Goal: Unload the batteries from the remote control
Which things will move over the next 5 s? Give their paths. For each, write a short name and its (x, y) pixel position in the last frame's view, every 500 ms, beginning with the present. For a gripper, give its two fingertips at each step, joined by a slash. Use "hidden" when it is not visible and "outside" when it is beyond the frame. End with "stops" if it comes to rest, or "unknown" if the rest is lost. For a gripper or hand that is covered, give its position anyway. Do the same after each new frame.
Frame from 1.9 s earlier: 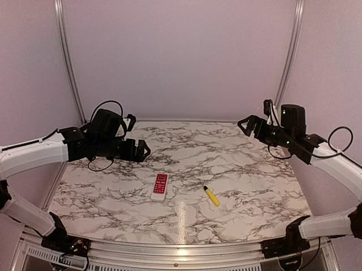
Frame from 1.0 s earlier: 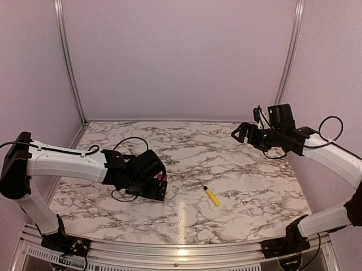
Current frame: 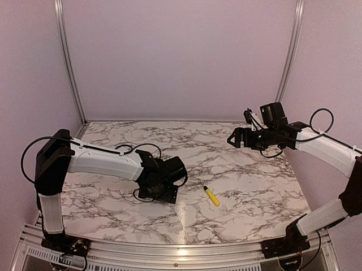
white and red remote control: hidden hidden hidden (167, 186) (174, 187) (179, 184) (183, 174) (184, 170) (186, 168) (186, 171) (187, 173)
robot's left gripper: (150, 195)/(171, 199) (150, 198)/(166, 200) (152, 197)/(165, 199) (156, 197)/(169, 199) (161, 195)/(172, 194) (168, 196)/(177, 193) (170, 188)/(176, 182) (169, 186)/(173, 178) (170, 184)/(174, 176) (169, 186)/(172, 177) (168, 184)/(171, 174)
robot's right gripper: (227, 141)/(245, 143) (226, 141)/(244, 144) (226, 141)/(244, 144) (227, 138)/(244, 143) (224, 135)/(239, 137) (215, 168)/(222, 151) (204, 185)/(204, 162) (193, 182)/(190, 157) (191, 172)/(186, 156) (189, 173)/(186, 163) (191, 176)/(189, 171)

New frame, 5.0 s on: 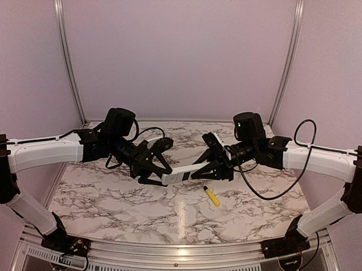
white and red remote control: (187, 173) (189, 172) (193, 167) (189, 164) (188, 160) (188, 157) stops
white battery cover: (169, 179) (172, 174) (175, 163) (172, 160) (171, 156) (171, 152) (171, 151) (170, 152) (169, 151) (169, 149) (169, 147)
robot's left gripper: (168, 184)/(171, 174) (171, 184)/(175, 167) (159, 165)/(167, 157) (151, 154)/(162, 152) (161, 156)/(172, 156) (166, 156)/(176, 156) (171, 153)/(177, 152) (171, 154)/(175, 154) (170, 154)/(175, 153) (167, 153)/(175, 151) (166, 152)/(175, 150)
robot's right gripper: (191, 176)/(189, 171) (195, 176)/(193, 173) (196, 170)/(196, 168) (190, 169)/(191, 170) (190, 160)/(191, 162) (190, 157)/(191, 159) stops

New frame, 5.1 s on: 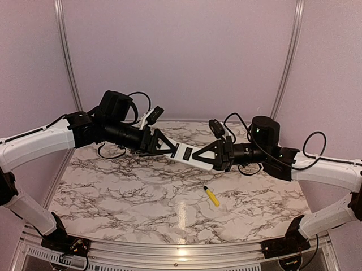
white and red remote control: (191, 156) (191, 156) (191, 159) (193, 163) (189, 156) (187, 121) (185, 102) (181, 95) (182, 87) (182, 84) (186, 96)
white battery cover: (169, 147) (163, 149) (163, 154) (169, 191) (178, 202) stops
robot's left gripper: (165, 152)/(174, 150) (164, 148)/(170, 146) (163, 150)/(166, 149) (158, 151)/(160, 150) (149, 151)/(159, 147) (148, 134)/(157, 126) (167, 120)/(175, 109) (180, 107)/(184, 100) (184, 97)/(185, 92) (185, 92)/(185, 89) (186, 107)/(186, 104)
robot's right gripper: (193, 157)/(193, 159) (193, 157)/(193, 158) (194, 160)/(194, 162) (195, 163)/(196, 165) (192, 160)/(193, 162) (188, 123)/(189, 126) (186, 100)/(186, 104) (183, 94)/(183, 97) (183, 86)/(183, 89) (183, 82)/(183, 85) (186, 92)/(189, 105)

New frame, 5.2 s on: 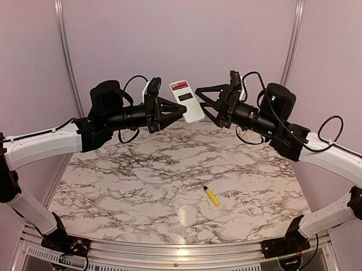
white and red remote control: (187, 102) (191, 117) (194, 126) (195, 126) (191, 107) (189, 90) (190, 82) (192, 80) (192, 83) (188, 96) (167, 134)
robot's left gripper: (186, 113)/(186, 110) (186, 131)/(186, 128) (189, 139)/(189, 136) (189, 139)/(189, 135) (181, 120)/(179, 102) (179, 103)/(176, 83) (178, 97)/(177, 81) (185, 92)/(184, 79) (187, 91)/(186, 82) (186, 96)/(186, 93) (164, 134)/(165, 131)
robot's right gripper: (197, 91)/(200, 105) (199, 108)/(201, 120) (194, 113)/(193, 120) (193, 115)/(193, 118) (193, 93)/(193, 96) (196, 79)/(196, 83) (198, 73)/(198, 77) (200, 71)/(200, 75) (199, 75)/(199, 78) (197, 80)/(198, 92) (224, 125)/(239, 138)

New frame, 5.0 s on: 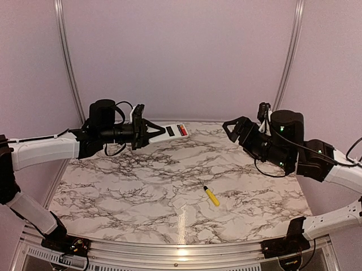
white and red remote control: (167, 133) (157, 168) (147, 194) (144, 206) stops
yellow-handled screwdriver: (210, 194) (210, 194) (210, 194) (210, 194) (205, 195) (188, 187) (172, 179) (173, 179) (181, 179) (177, 181) (178, 176)
robot's left gripper: (164, 134)/(165, 131) (153, 168)/(155, 166) (143, 193)/(145, 192) (142, 205)/(144, 204) (137, 207)/(147, 203) (126, 181)/(142, 180) (146, 171)/(151, 168) (150, 170)/(154, 167) (152, 170)/(154, 165) (162, 168)/(162, 165) (166, 167)/(166, 167)
robot's right gripper: (224, 125)/(239, 138) (210, 193)/(227, 189) (209, 206)/(224, 201) (209, 206)/(218, 202) (210, 205)/(213, 203) (192, 192)/(194, 191) (182, 189)/(182, 189) (183, 190)/(183, 189) (193, 190)/(192, 189) (188, 192)/(188, 192) (188, 191)/(188, 191)

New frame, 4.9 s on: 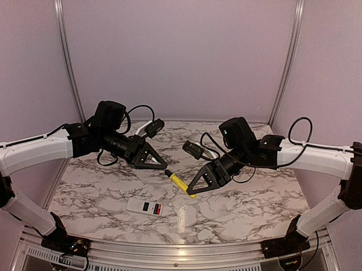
white and red remote control: (144, 207) (144, 207) (144, 207) (144, 207) (144, 207) (144, 207) (144, 207) (144, 207) (144, 207) (144, 207) (151, 204)
yellow-handled screwdriver: (177, 181) (181, 162) (184, 125) (185, 112) (184, 110) (185, 118) (210, 146) (222, 160) (225, 163) stops
robot's left gripper: (166, 167)/(166, 167) (167, 146)/(167, 146) (167, 115)/(167, 115) (167, 105)/(167, 105) (167, 105)/(167, 105) (167, 113)/(166, 105) (138, 156)/(150, 164) (133, 178)/(135, 200) (137, 193)/(133, 213) (139, 199)/(136, 215) (146, 199)/(145, 210)
robot's right gripper: (188, 192)/(188, 192) (184, 176)/(185, 177) (184, 123)/(187, 128) (180, 105)/(182, 109) (177, 108)/(178, 111) (177, 114)/(177, 115) (205, 148)/(207, 149) (217, 163)/(219, 163) stops

